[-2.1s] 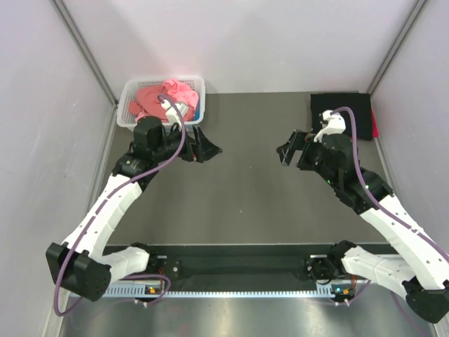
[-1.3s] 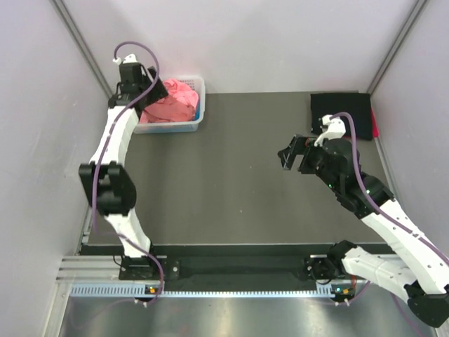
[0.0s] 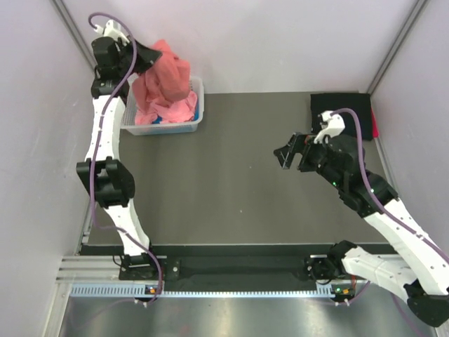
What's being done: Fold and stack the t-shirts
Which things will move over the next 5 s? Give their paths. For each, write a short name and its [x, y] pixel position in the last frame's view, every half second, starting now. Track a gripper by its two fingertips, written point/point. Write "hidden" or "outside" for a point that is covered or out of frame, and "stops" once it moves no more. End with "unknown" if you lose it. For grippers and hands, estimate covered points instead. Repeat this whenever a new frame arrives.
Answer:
salmon red t-shirt: [162, 78] [250, 164] [257, 193] [258, 218] [260, 225] [264, 209] [269, 189] [270, 185] [271, 185] [266, 183] [259, 183]
robot's left gripper: [160, 53]/[161, 52] [237, 139]/[238, 139] [209, 194]/[220, 192] [221, 207]/[232, 207] [234, 201]/[235, 201] [242, 119]/[242, 119] [222, 167]/[225, 167] [230, 162]/[239, 160] [244, 162]/[244, 162] [232, 125]/[232, 125] [219, 214]/[223, 213]
robot's right gripper: [276, 150]/[300, 149] [283, 150]/[308, 150] [285, 179]/[306, 182] [270, 194]/[283, 196] [269, 197]/[270, 197] [253, 93]/[253, 93] [290, 184]/[290, 184] [286, 174]/[296, 176] [272, 170]/[282, 169] [283, 152]/[293, 151] [276, 167]/[285, 166]

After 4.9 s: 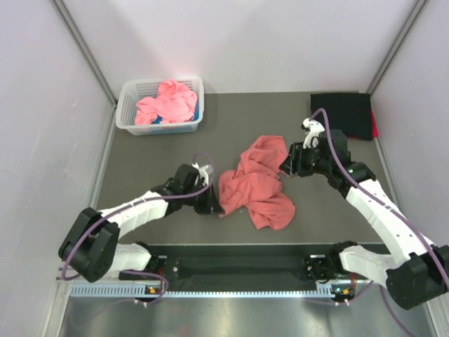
salmon red t-shirt: [260, 183] [259, 184] [259, 184] [259, 184] [259, 184] [274, 179] [278, 179] [274, 176] [264, 168] [259, 180] [256, 186]
robot's left gripper: [224, 212]/[224, 211] [186, 184]/[194, 179] [188, 186]/[195, 181] [189, 190]/[196, 185] [189, 190]/[196, 185] [200, 180]/[208, 175] [237, 164]/[244, 161] [251, 170]/[256, 168] [226, 146]/[226, 146] [211, 203]/[224, 199] [219, 167]/[231, 167]
robot's right gripper: [281, 167]/[290, 165] [233, 177]/[238, 174] [231, 200]/[236, 196] [232, 200]/[236, 196] [236, 192]/[236, 192] [310, 131]/[310, 131] [339, 140]/[339, 140] [338, 147]/[338, 147] [337, 147]/[337, 147] [342, 140]/[342, 140] [324, 163]/[324, 163]

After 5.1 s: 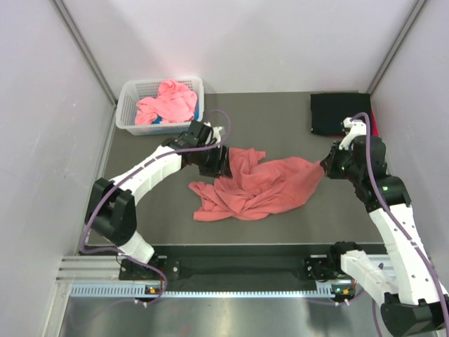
salmon red t-shirt: [256, 186] [256, 186] [252, 181] [249, 177] [249, 177] [249, 177] [249, 177] [248, 179] stops
robot's left gripper: [220, 177]/[232, 177] [227, 203]/[240, 204] [233, 158]/[233, 158] [198, 153]/[210, 152] [201, 203]/[213, 204] [203, 209]/[215, 210] [209, 214]/[220, 215] [214, 217]/[223, 219] [213, 217]/[223, 220] [223, 212]/[232, 217] [222, 222]/[231, 228]

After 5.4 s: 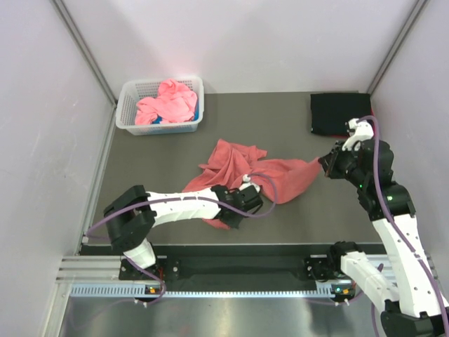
salmon red t-shirt: [247, 181] [246, 142] [265, 132] [271, 161] [278, 209] [267, 212] [245, 186] [230, 172] [231, 181] [231, 188] [231, 190]
robot's left gripper: [230, 221]/[230, 221] [137, 101]/[137, 101] [128, 95]/[128, 95] [63, 87]/[63, 87] [125, 89]/[125, 89] [155, 123]/[155, 123] [155, 102]/[155, 102] [152, 103]/[152, 103] [150, 130]/[150, 130] [145, 141]/[145, 141] [145, 157]/[145, 157]
robot's right gripper: [320, 158]/[320, 158] [368, 75]/[368, 75] [409, 71]/[409, 71] outside outside [306, 91]/[306, 91] [288, 68]/[288, 68] [294, 82]/[294, 82] [308, 107]/[308, 107] [309, 145]/[309, 145] [309, 171]/[309, 171]

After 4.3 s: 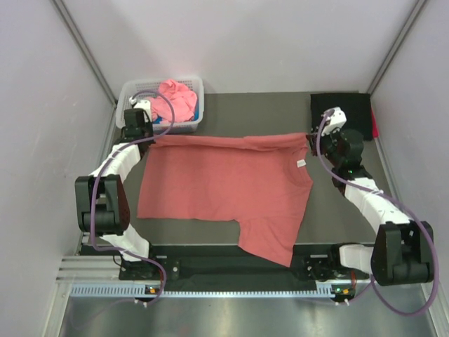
salmon red t-shirt: [231, 187] [231, 190] [231, 190] [231, 190] [231, 190] [231, 190] [230, 192] [226, 199] stops
robot's left gripper: [146, 137]/[146, 137] [145, 153]/[145, 153] [140, 162]/[144, 161] [151, 160]/[156, 158] [149, 177]/[153, 174] [156, 185]/[159, 181] [152, 198]/[153, 194] [141, 218]/[142, 214] [140, 178]/[146, 169] [147, 179]/[152, 171] [144, 186]/[150, 178]
robot's right gripper: [308, 135]/[308, 135] [308, 162]/[308, 162] [308, 184]/[309, 185] [304, 174]/[308, 175] [298, 177]/[302, 178] [273, 191]/[277, 191] [277, 211]/[280, 211] [279, 219]/[282, 219] [279, 177]/[286, 176] [263, 180]/[269, 177] [274, 184]/[281, 181]

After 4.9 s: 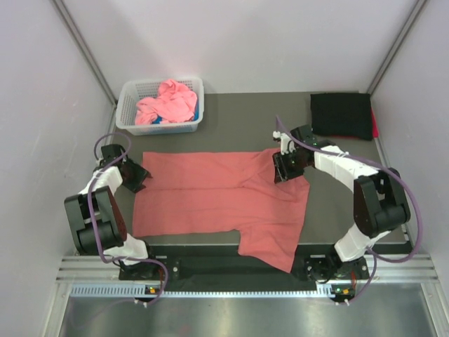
robot's left gripper: [145, 186]/[150, 177] [144, 187]/[150, 179] [143, 187]/[148, 180] [138, 189]/[144, 182] [136, 188]/[142, 181] [137, 190]/[142, 183] [138, 194]/[141, 188] [139, 191]/[142, 185] [143, 187]/[143, 187] [140, 170]/[140, 170] [141, 139]/[141, 139]
robot's right gripper: [275, 182]/[282, 180] [265, 185]/[271, 183] [257, 183]/[262, 180] [275, 188]/[283, 185] [290, 196]/[296, 193] [291, 198]/[291, 198] [286, 188]/[286, 188] [286, 187]/[286, 187] [286, 185]/[286, 185] [289, 157]/[289, 157] [287, 118]/[287, 118]

